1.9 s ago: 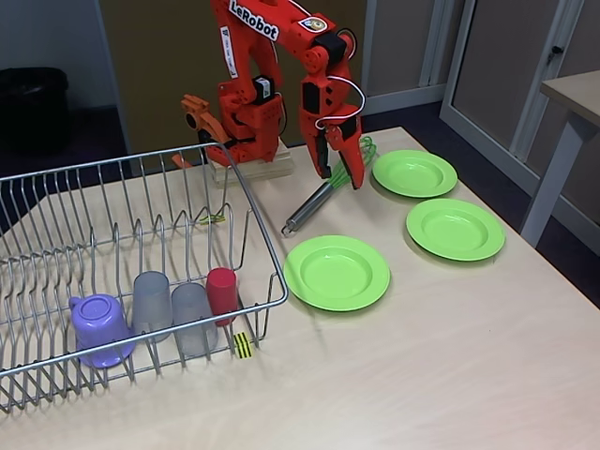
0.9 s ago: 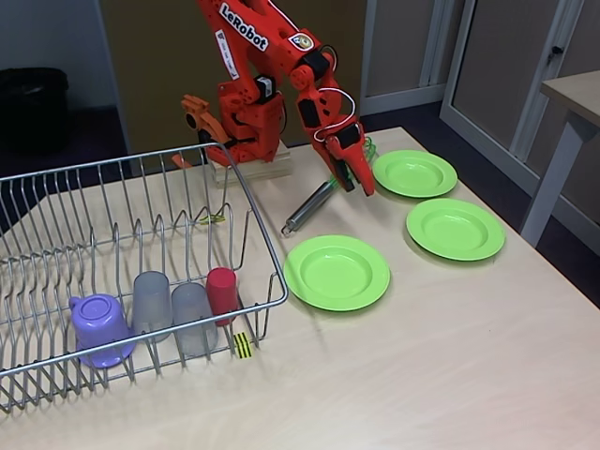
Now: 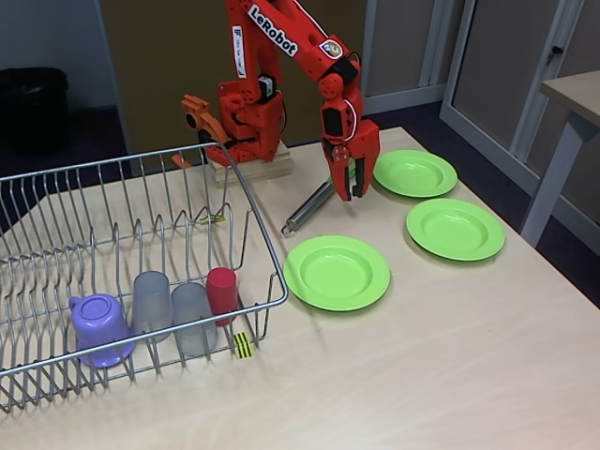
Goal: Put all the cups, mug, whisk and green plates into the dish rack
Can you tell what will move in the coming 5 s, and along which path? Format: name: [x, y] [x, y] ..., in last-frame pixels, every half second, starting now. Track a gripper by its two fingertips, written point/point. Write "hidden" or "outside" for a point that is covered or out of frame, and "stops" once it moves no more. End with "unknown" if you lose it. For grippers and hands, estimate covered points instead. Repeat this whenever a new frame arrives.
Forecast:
green whisk with steel handle: [333, 182] [333, 182] [334, 182] [338, 184] [342, 187] [333, 175] [332, 148] [324, 173] [316, 183] [329, 160] [313, 153]
gripper: [360, 196]/[356, 197] [342, 197]/[311, 193] [332, 207]/[301, 203] [333, 213]/[306, 211] [334, 217]/[329, 217] [327, 205]/[321, 204] [331, 177]/[325, 176] [343, 191]/[336, 193] [360, 182]/[354, 184] [364, 158]/[358, 160] [431, 106]/[431, 104]

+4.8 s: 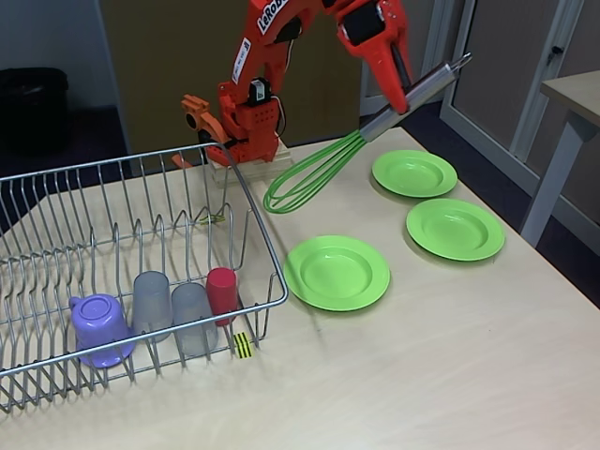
green whisk with steel handle: [358, 140] [246, 174] [174, 203] [144, 219] [146, 226] [152, 227] [155, 220] [134, 240] [108, 268] [105, 301] [105, 308]
purple mug: [101, 330] [101, 330] [101, 330] [101, 330] [101, 330] [101, 330] [101, 330] [101, 330] [96, 328] [90, 334] [89, 336]
translucent grey cup: [152, 307] [152, 307] [152, 307] [152, 307] [152, 307] [152, 307] [152, 307] [152, 307] [152, 307] [153, 317] [153, 320]
red cup: [221, 296] [221, 296] [221, 296] [221, 296] [221, 296] [221, 296] [221, 296] [221, 296] [221, 296] [233, 310] [235, 314]
gripper: [419, 109]/[417, 110] [328, 156]/[328, 156] [218, 207]/[215, 210] [195, 220]/[192, 224] [201, 223]/[199, 227] [214, 229]/[212, 233] [223, 209]/[222, 214] [194, 216]/[196, 220] [168, 246]/[170, 251] [165, 264]/[169, 280] [173, 238]/[178, 251]

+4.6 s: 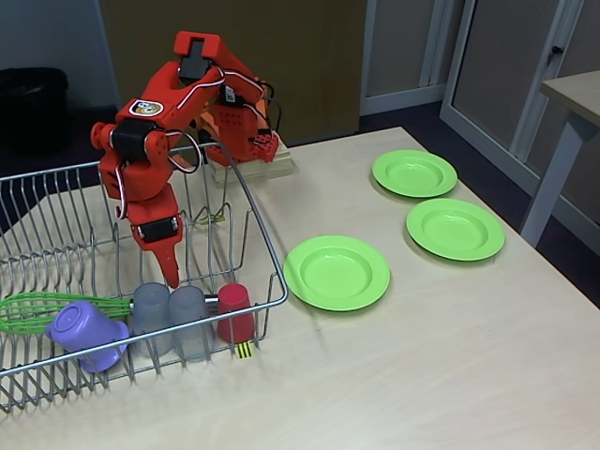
green plate: [337, 273] [337, 273] [337, 273] [337, 273] [337, 275] [339, 279] [363, 259] [392, 208] [287, 188] [158, 191] [118, 214]
gripper: [165, 264]/[168, 281] [179, 225]/[186, 235] [303, 180]/[310, 197] [338, 217]/[333, 240] [341, 240]/[337, 261] [334, 258]/[333, 264] [371, 227]/[371, 228] [410, 160]/[410, 160] [274, 132]/[274, 132] [159, 158]/[159, 158] [126, 176]/[126, 176]

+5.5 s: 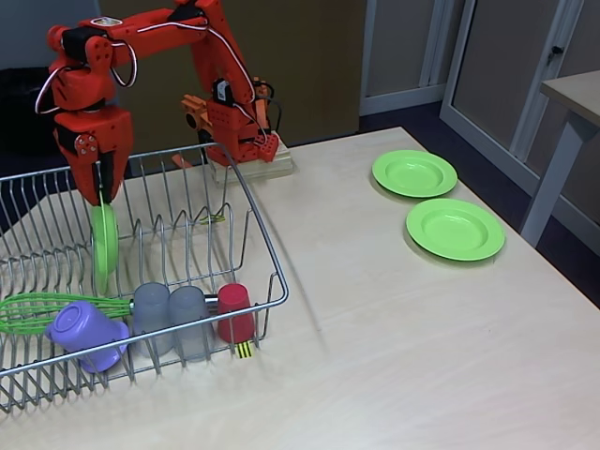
green plate: [456, 230] [456, 230] [456, 230] [456, 230] [456, 230] [454, 231] [451, 232] [453, 233] [440, 225] [403, 211] [344, 193]
gripper: [106, 202]/[106, 202] [122, 194]/[103, 205] [323, 186]/[323, 193] [427, 192]/[421, 206] [460, 214]/[436, 239] [449, 239]/[423, 263] [429, 249]/[416, 260] [426, 255]/[414, 267] [405, 255]/[403, 258] [389, 218]/[388, 219] [393, 156]/[393, 156]

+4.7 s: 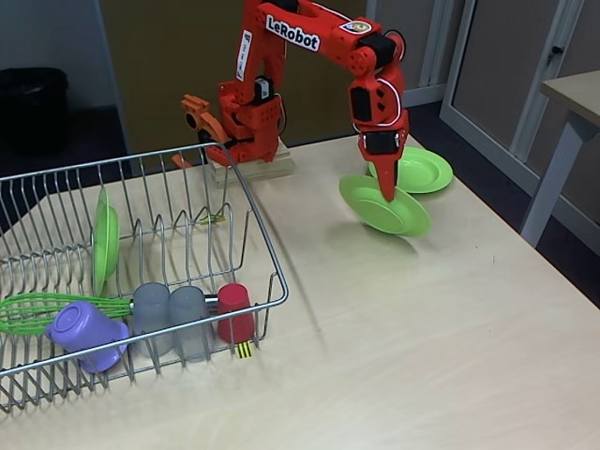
green plate: [384, 205] [318, 184] [251, 163] [153, 192] [144, 215] [135, 238] [142, 240] stops
gripper: [393, 195]/[393, 195] [383, 139]/[383, 139] [275, 116]/[275, 116] [153, 162]/[153, 162] [144, 189]/[144, 189] [151, 209]/[134, 216] [213, 186]/[203, 190] [378, 171]/[376, 174] [413, 174]/[403, 189] [414, 184]/[406, 196] [398, 190]/[396, 192]

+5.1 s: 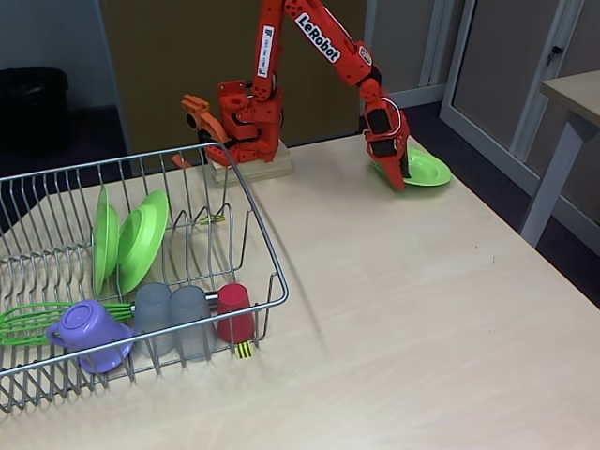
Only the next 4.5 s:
green plate: [410, 165] [368, 185] [366, 167] [279, 162] [239, 180] [211, 204] [183, 228] [185, 233] stops
gripper: [394, 188]/[392, 191] [382, 166]/[382, 166] [374, 136]/[374, 136] [286, 114]/[286, 113] [210, 162]/[210, 162] [195, 180]/[195, 180] [192, 201]/[191, 201] [225, 166]/[216, 166] [311, 167]/[310, 167] [312, 193]/[312, 193]

